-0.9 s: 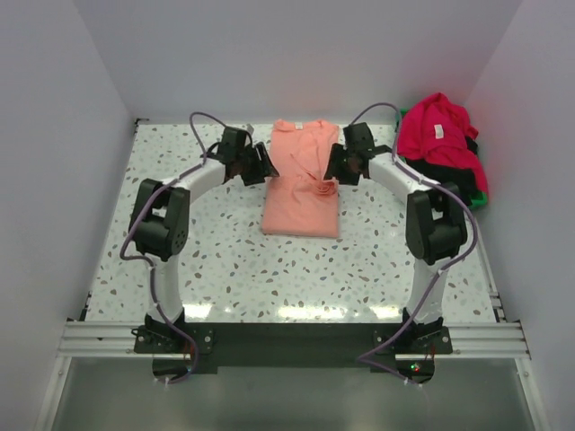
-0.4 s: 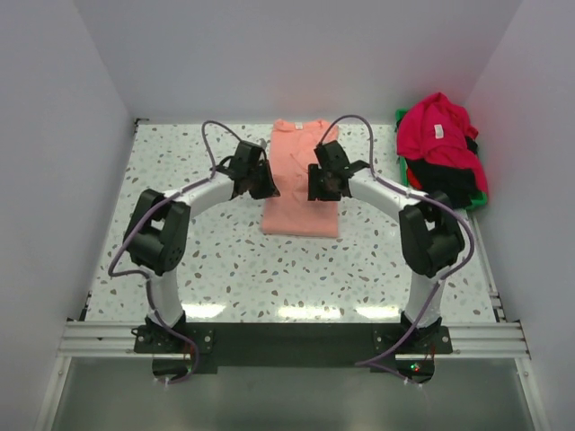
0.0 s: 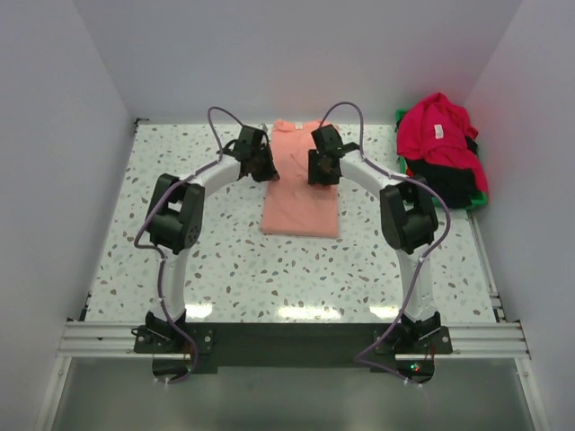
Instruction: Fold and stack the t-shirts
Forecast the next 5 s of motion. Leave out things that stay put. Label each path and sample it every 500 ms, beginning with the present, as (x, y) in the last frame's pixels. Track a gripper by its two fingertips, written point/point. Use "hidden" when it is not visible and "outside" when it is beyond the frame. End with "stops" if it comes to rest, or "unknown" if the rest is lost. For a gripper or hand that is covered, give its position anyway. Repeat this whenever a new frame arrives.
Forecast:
salmon pink t-shirt: (302, 180) (302, 180) (302, 180) (302, 180) (302, 180) (302, 180) (302, 180) (301, 184) (300, 196) (300, 210) (302, 213)
robot's left gripper: (278, 178)/(278, 178) (272, 181)/(272, 181) (267, 172)/(269, 171) (271, 216)/(271, 216) (264, 216)/(271, 213) (255, 237)/(265, 232) (262, 235)/(270, 231) (267, 232)/(268, 231) (266, 237)/(266, 237) (262, 279)/(262, 279) (268, 253)/(268, 253)
robot's right gripper: (313, 183)/(325, 183) (320, 182)/(334, 183) (328, 171)/(345, 173) (325, 198)/(341, 199) (331, 211)/(348, 212) (330, 232)/(344, 235) (328, 234)/(339, 237) (331, 234)/(336, 236) (333, 240)/(333, 240) (339, 278)/(339, 278) (345, 255)/(345, 256)

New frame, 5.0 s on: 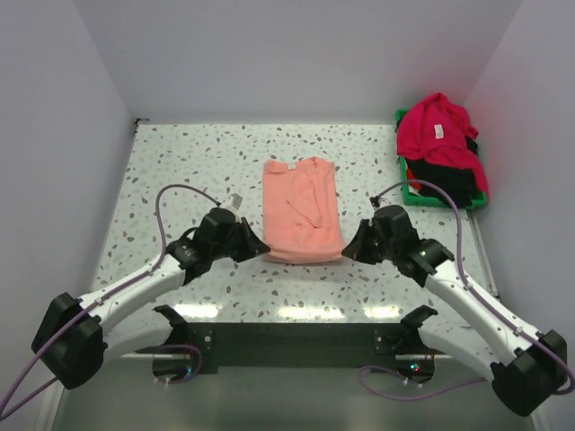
salmon pink t-shirt: (302, 213) (300, 198) (298, 189) (297, 188) (297, 188) (297, 188) (295, 191) (221, 204) (179, 230) (154, 245) (151, 247)
robot's left gripper: (268, 249)/(268, 249) (273, 183)/(273, 183) (258, 167)/(271, 158) (251, 177)/(264, 169) (254, 191)/(270, 185) (260, 188)/(273, 184) (271, 194)/(271, 194) (185, 215)/(185, 215) (142, 247)/(142, 246) (129, 268)/(130, 235) (177, 215)/(196, 192)
robot's right gripper: (344, 252)/(344, 252) (332, 187)/(332, 187) (325, 156)/(337, 161) (326, 182)/(341, 185) (329, 201)/(337, 202) (331, 201)/(338, 202) (330, 185)/(343, 188) (326, 192)/(340, 194) (320, 199)/(334, 201) (323, 206)/(337, 208) (323, 204)/(339, 206)

